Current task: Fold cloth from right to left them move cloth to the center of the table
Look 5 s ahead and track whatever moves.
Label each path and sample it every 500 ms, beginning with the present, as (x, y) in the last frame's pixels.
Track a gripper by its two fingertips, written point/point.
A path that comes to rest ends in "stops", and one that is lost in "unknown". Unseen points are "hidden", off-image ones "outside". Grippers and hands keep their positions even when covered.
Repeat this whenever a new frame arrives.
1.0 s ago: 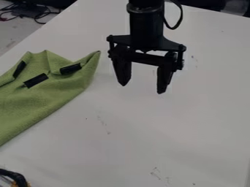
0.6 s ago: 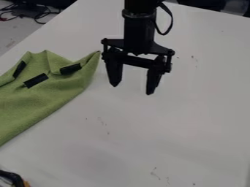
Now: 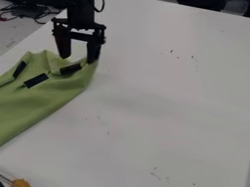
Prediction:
green cloth with black tape: (33, 93) (33, 93) (33, 93) (33, 93) (33, 93) (34, 93) (37, 95) (44, 97) (58, 98) (70, 94) (86, 87)
black robot gripper: (64, 58)/(90, 63) (32, 63)/(54, 67) (22, 72)/(43, 75) (21, 80)/(41, 84) (24, 85)/(37, 90) (29, 84)/(36, 89) (33, 83)/(40, 87) (43, 80)/(49, 84) (58, 81)/(64, 84) (71, 70)/(77, 74) (86, 62)/(92, 65)

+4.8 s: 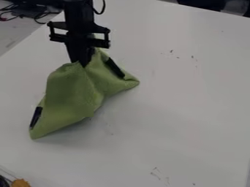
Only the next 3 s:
green cloth with black tape: (77, 89) (99, 84) (114, 85) (109, 92) (107, 99) (108, 107) (110, 116)
black robot gripper: (78, 64)/(84, 68) (97, 58)/(104, 62) (113, 58)/(121, 62) (97, 67)/(105, 69) (85, 70)/(97, 71) (79, 63)/(100, 64) (73, 57)/(104, 57)

